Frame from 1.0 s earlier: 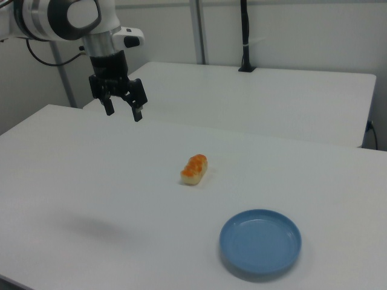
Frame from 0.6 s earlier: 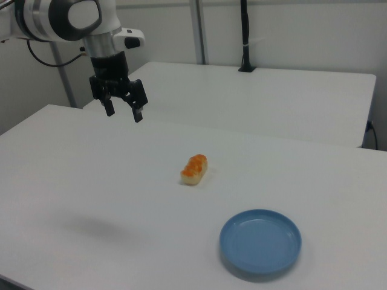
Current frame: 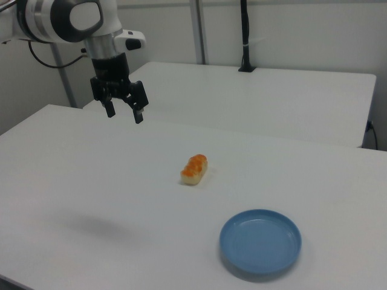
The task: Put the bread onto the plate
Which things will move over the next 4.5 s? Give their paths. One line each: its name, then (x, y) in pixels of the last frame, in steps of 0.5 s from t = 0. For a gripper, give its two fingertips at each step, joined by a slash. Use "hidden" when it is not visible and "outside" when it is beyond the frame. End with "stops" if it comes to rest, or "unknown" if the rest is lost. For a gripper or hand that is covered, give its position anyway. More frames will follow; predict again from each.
golden bread loaf: (194, 169) (194, 169) (194, 169) (194, 169) (194, 169) (201, 172) (222, 179) (243, 200) (260, 232) (263, 236)
gripper: (139, 121)/(113, 116) (154, 123)/(129, 118) (179, 146)/(156, 141) (208, 161)/(186, 156) (205, 170)/(184, 165) (202, 172)/(190, 169) (216, 169)/(210, 168) (254, 202)/(245, 201) (268, 233)/(255, 232) (281, 219)/(246, 218)

